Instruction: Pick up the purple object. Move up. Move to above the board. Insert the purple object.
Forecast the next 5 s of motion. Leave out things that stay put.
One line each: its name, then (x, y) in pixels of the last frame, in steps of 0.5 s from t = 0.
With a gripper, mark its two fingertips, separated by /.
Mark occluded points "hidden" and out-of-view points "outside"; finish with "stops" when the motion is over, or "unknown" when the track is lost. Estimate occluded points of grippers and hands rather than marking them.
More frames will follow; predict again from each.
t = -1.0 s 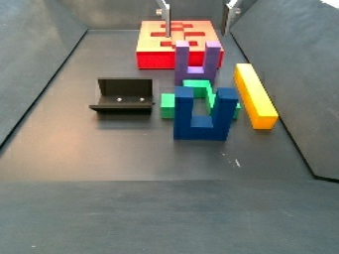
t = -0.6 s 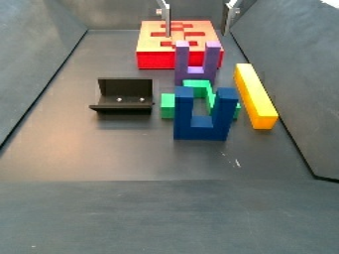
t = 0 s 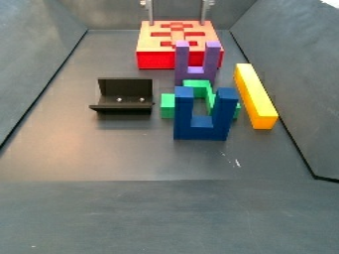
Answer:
purple U-shaped block: (197, 64) (197, 64) (197, 64) (197, 64) (197, 64) (197, 64) (198, 63) (201, 62) (201, 61) (202, 58) (204, 44)
gripper: (151, 23)/(197, 23) (149, 35)/(188, 36) (163, 41)/(199, 41) (166, 44)/(201, 44) (162, 45)/(198, 46) (163, 50)/(198, 50) (174, 55)/(189, 54) (175, 53)/(190, 53) (178, 53)/(193, 53) (177, 54)/(192, 53) (176, 25)/(193, 24)

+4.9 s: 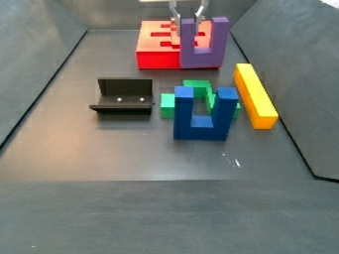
purple U-shaped block: (204, 44) hidden hidden hidden hidden hidden hidden (176, 2) (173, 8) (174, 13) (176, 14)
gripper: (177, 34)/(194, 33) outside outside outside outside outside outside outside outside outside outside

